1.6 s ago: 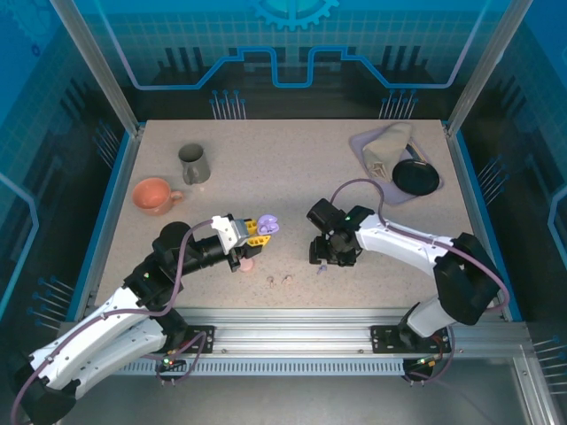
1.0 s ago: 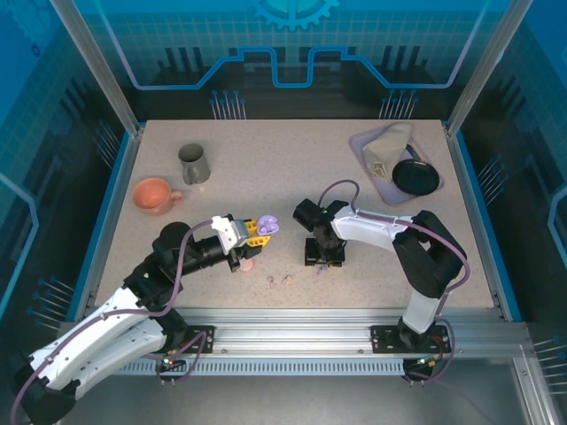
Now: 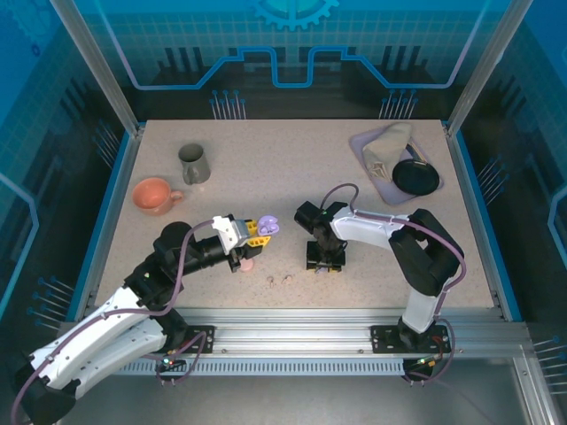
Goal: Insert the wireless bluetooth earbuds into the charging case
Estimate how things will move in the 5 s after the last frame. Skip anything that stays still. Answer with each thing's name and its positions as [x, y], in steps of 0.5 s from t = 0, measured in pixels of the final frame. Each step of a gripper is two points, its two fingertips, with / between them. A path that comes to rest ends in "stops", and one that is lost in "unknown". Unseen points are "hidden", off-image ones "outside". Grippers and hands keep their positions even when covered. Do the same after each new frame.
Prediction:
purple charging case: [268, 226] [269, 226] [269, 226] [269, 226] [270, 225] [274, 224] [277, 222] [283, 217] stops
robot's left gripper: [266, 229]/[269, 236] [267, 229]/[270, 236] [267, 229]/[270, 236] [267, 229]/[270, 236] [267, 229]/[270, 236] [268, 230]/[271, 236] [275, 227]/[278, 232] [282, 222]/[285, 227] [286, 218]/[288, 223] stops
robot's right gripper: [315, 269]/[329, 270] [315, 270]/[328, 271] [312, 267]/[324, 267] [314, 267]/[323, 268] [316, 268]/[322, 268] [314, 265]/[321, 265] [319, 234]/[325, 234] [319, 207]/[325, 205] [293, 203]/[299, 200] [291, 206]/[297, 204] [292, 208]/[298, 205]

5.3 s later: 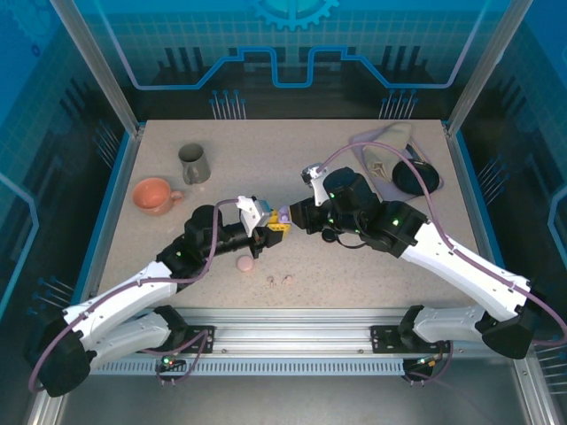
robot's right gripper: [292, 209]/[298, 207] [293, 208]/[299, 206] [296, 204]/[302, 202] [295, 205]/[301, 202] [293, 206]/[299, 204] [290, 211]/[298, 208] [296, 207]/[315, 200] [318, 187]/[343, 174] [299, 196]/[313, 176] [291, 216]/[295, 199] [292, 216]/[294, 202]

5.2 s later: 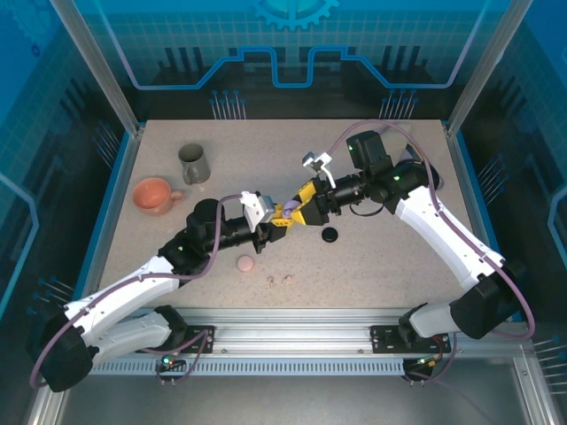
purple charging case: [291, 209] [291, 213] [291, 217] [291, 217] [291, 218] [293, 217] [305, 227] [307, 253] stops
robot's left gripper: [290, 213]/[292, 219] [290, 214]/[293, 220] [289, 217]/[291, 223] [289, 217]/[291, 224] [289, 218]/[292, 225] [286, 210]/[293, 231] [258, 196]/[277, 227] [249, 195]/[271, 225] [249, 196]/[271, 226] [241, 195]/[268, 221] [196, 211]/[226, 206]
robot's right gripper: [292, 216]/[294, 203] [300, 215]/[303, 195] [303, 225]/[304, 197] [297, 228]/[296, 210] [296, 225]/[296, 216] [300, 221]/[300, 214] [310, 230]/[312, 225] [311, 254]/[314, 251] [310, 258]/[315, 252] [311, 240]/[320, 229] [306, 227]/[320, 199]

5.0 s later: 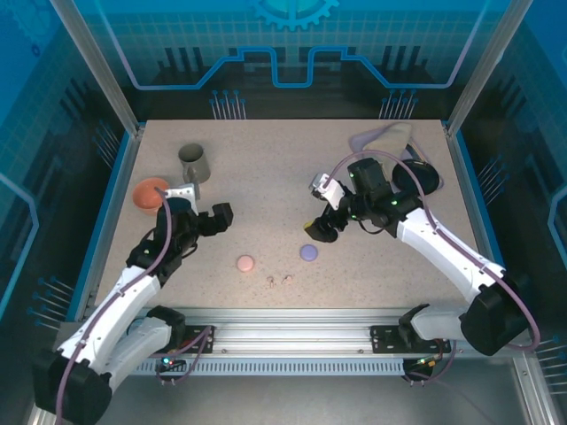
pink charging case: [245, 263] [245, 263] hidden hidden hidden hidden [277, 243] [283, 234] [288, 225] [287, 223] [285, 217]
robot's left gripper: [196, 212]/[226, 207] [188, 231]/[208, 212] [181, 231]/[194, 209] [180, 230]/[191, 209] [180, 230]/[191, 209] [181, 230]/[192, 209] [190, 224]/[199, 205] [240, 213]/[248, 201] [279, 229]/[287, 220] [286, 227]/[289, 225] [284, 216]/[287, 217]
robot's right gripper: [306, 226]/[320, 199] [277, 246]/[292, 218] [252, 270]/[265, 243] [245, 277]/[255, 253] [244, 277]/[252, 258] [245, 274]/[251, 260] [265, 261]/[270, 248] [286, 241]/[291, 227] [287, 233]/[293, 220] [287, 234]/[293, 219] [310, 223]/[327, 193]

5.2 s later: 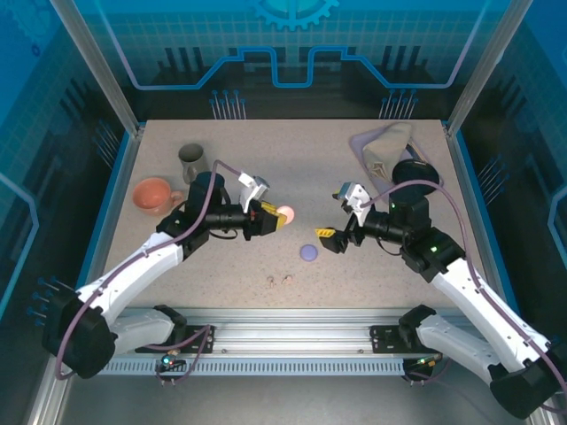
pink charging case: [284, 215] [291, 222] [291, 223] [290, 225] [290, 226] [290, 227] [291, 228] [290, 226] [290, 225] stops
robot's left gripper: [283, 215]/[285, 219] [290, 221]/[292, 227] [289, 223]/[291, 229] [289, 223]/[290, 230] [289, 225]/[290, 232] [289, 226]/[290, 234] [289, 222]/[291, 238] [290, 224]/[291, 235] stops
robot's right gripper: [317, 229]/[334, 197] [307, 238]/[317, 201] [301, 229]/[305, 203] [297, 229]/[297, 216] [296, 233]/[296, 220] [295, 233]/[295, 223] [298, 233]/[297, 223] [295, 231]/[295, 222] [295, 232]/[296, 212] [296, 229]/[298, 209] [301, 223]/[305, 203]

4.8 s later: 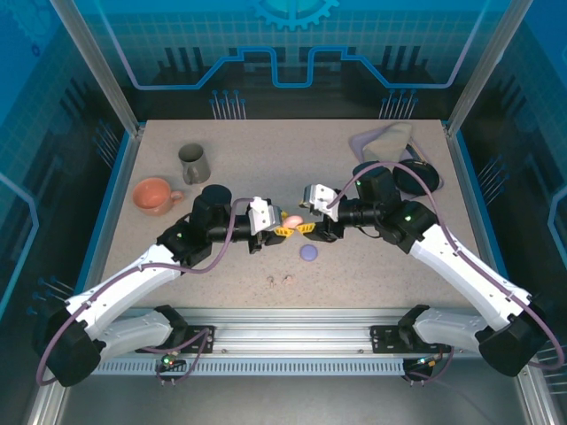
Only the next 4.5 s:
pink charging case: [293, 222] [293, 223] [290, 220] [269, 224] [248, 228] [240, 232] [232, 236] stops
robot's left gripper: [292, 224]/[293, 230] [292, 227]/[293, 234] [288, 223]/[290, 229] [263, 223]/[266, 229] [248, 232]/[251, 239] [233, 239]/[237, 245] stops
robot's right gripper: [299, 226]/[302, 206] [303, 219]/[308, 198] [316, 232]/[329, 194] [311, 240]/[330, 231] [281, 263]/[296, 260] [261, 279]/[275, 275] [264, 282]/[278, 277] [264, 282]/[277, 277] stops

